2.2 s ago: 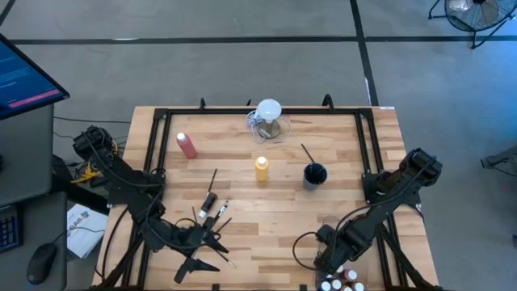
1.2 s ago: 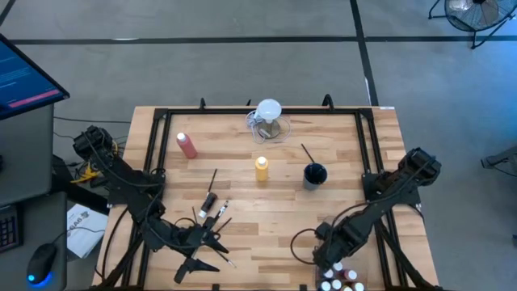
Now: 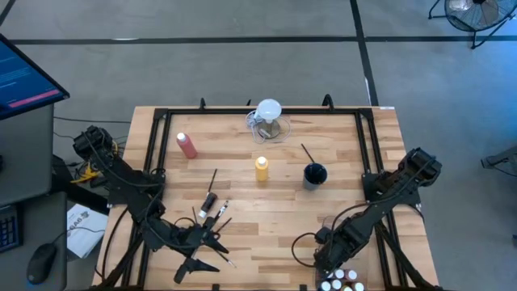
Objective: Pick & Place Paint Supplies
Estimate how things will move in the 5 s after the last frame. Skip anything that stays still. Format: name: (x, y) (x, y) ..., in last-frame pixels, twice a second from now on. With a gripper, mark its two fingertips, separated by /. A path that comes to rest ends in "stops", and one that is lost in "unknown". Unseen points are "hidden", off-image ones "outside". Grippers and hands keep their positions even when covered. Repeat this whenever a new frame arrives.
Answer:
robot's left gripper: (227, 256)/(220, 271) (227, 256)/(220, 272) (227, 256)/(220, 272) (227, 256)/(220, 272) (227, 256)/(220, 272) (228, 255)/(220, 271) (243, 206)/(245, 219) (244, 200)/(244, 212) (236, 206)/(237, 217) (240, 227)/(238, 240) (234, 223)/(235, 234)
robot's right gripper: (335, 264)/(335, 264) (333, 267)/(333, 267) (334, 267)/(334, 267) (335, 270)/(335, 270) (336, 255)/(336, 255) (312, 222)/(312, 222) (299, 195)/(299, 195) (301, 157)/(301, 157) (301, 144)/(301, 144) (265, 183)/(265, 183) (259, 194)/(259, 194)

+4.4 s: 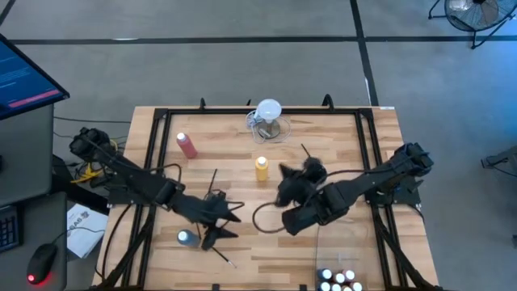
blue paint bottle: (188, 238) (188, 238) (188, 238) (187, 239) (186, 239) (183, 242) (179, 246) (174, 251) stops
robot's left gripper: (240, 223)/(238, 235) (238, 225)/(236, 238) (229, 227)/(230, 235) (211, 227)/(214, 234) (199, 232)/(202, 239) (195, 236)/(198, 242) (187, 241)/(190, 247) (188, 240)/(191, 246) (204, 230)/(206, 236) stops
robot's right gripper: (281, 162)/(281, 162) (256, 192)/(256, 192) (259, 200)/(259, 200) (275, 215)/(275, 215) (279, 215)/(279, 215) (279, 215)/(279, 215) (279, 215)/(279, 215) (279, 215)/(279, 215) (278, 216)/(278, 216) (256, 209)/(256, 209) (237, 211)/(237, 211)

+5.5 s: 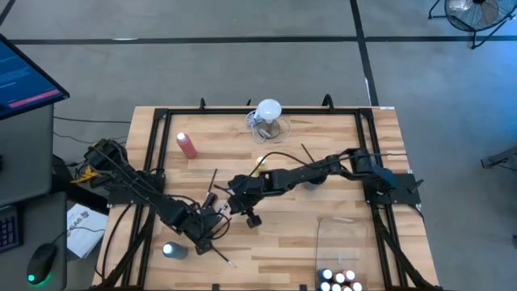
black-handled paintbrush: (217, 217) (225, 221) (233, 216) (235, 213) (237, 210) (238, 208) (238, 208) (239, 213) (240, 218) (243, 222) (244, 224)
robot's left gripper: (208, 228)/(209, 234) (207, 226)/(208, 231) (214, 225)/(215, 232) (221, 218)/(223, 230) (225, 217)/(227, 229) (225, 218)/(227, 229) (226, 221)/(228, 232) (226, 214)/(227, 225) (225, 210)/(228, 221) (224, 211)/(227, 222) (215, 208)/(218, 220)
robot's right gripper: (231, 214)/(231, 214) (234, 216)/(233, 213) (243, 216)/(239, 206) (246, 210)/(242, 201) (247, 208)/(244, 201) (250, 211)/(248, 205) (250, 207)/(250, 207) (250, 211)/(250, 210) (255, 214)/(255, 214) (249, 224)/(249, 224) (248, 225)/(248, 225)

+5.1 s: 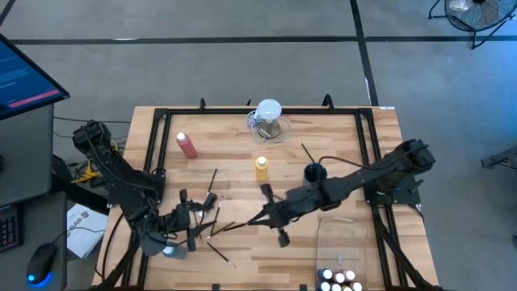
black-handled paintbrush: (244, 225) (256, 223) (253, 219) (250, 220) (246, 216) (241, 218) (240, 211) (237, 213) (234, 206) stops
robot's left gripper: (215, 207)/(218, 219) (230, 209)/(232, 222) (238, 210)/(238, 224) (234, 218)/(233, 233) (230, 216)/(229, 225) (230, 215)/(231, 220) (223, 224)/(224, 228) (221, 212)/(222, 215) stops
robot's right gripper: (248, 224)/(248, 224) (253, 226)/(253, 226) (249, 221)/(249, 221) (251, 219)/(251, 219) (258, 210)/(258, 210) (258, 205)/(258, 205) (252, 203)/(252, 203) (249, 205)/(249, 205) (245, 199)/(245, 199) stops

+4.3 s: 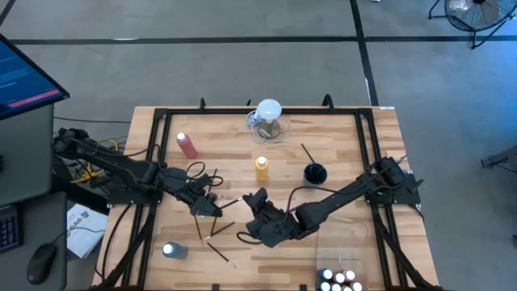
black-handled paintbrush: (233, 202) (232, 203) (232, 205) (230, 203) (233, 192) (238, 190) (242, 189) (246, 188) (254, 188) (261, 188) (262, 189)
robot's left gripper: (222, 212)/(223, 215) (222, 213)/(223, 215) (222, 215)/(222, 215) (225, 216)/(225, 216) (229, 206)/(229, 206) (229, 196)/(229, 196) (241, 199)/(241, 199) (254, 193)/(254, 193) (262, 197)/(262, 197) stops
robot's right gripper: (244, 196)/(244, 196) (244, 197)/(244, 197) (243, 197)/(243, 196) (241, 199)/(242, 194) (249, 233)/(249, 222) (275, 227)/(272, 210) (279, 216)/(276, 199) (269, 194)/(269, 180) (268, 191)/(268, 178) (267, 192)/(266, 177) (258, 192)/(258, 178)

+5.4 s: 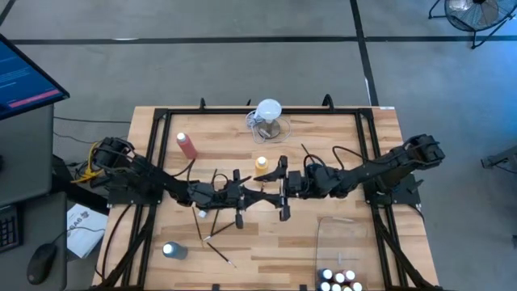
black-handled paintbrush: (263, 189) (264, 192) (265, 192) (268, 189) (293, 172) (310, 162) (311, 169) (309, 173) (309, 175) stops
robot's left gripper: (266, 196)/(266, 196) (265, 196)/(265, 196) (265, 196)/(265, 196) (264, 197)/(264, 198) (263, 192)/(264, 204) (263, 191)/(264, 202) (263, 191)/(264, 202) (263, 189)/(264, 200) (263, 188)/(265, 200) (253, 199)/(253, 211) (241, 206)/(241, 217)
robot's right gripper: (253, 194)/(254, 181) (258, 198)/(258, 188) (259, 194)/(259, 192) (261, 190)/(261, 190) (287, 170)/(287, 170) (310, 158)/(310, 158) (305, 169)/(305, 169) (306, 169)/(307, 168) (305, 172)/(309, 166) (300, 184)/(305, 174) (289, 187)/(290, 178)

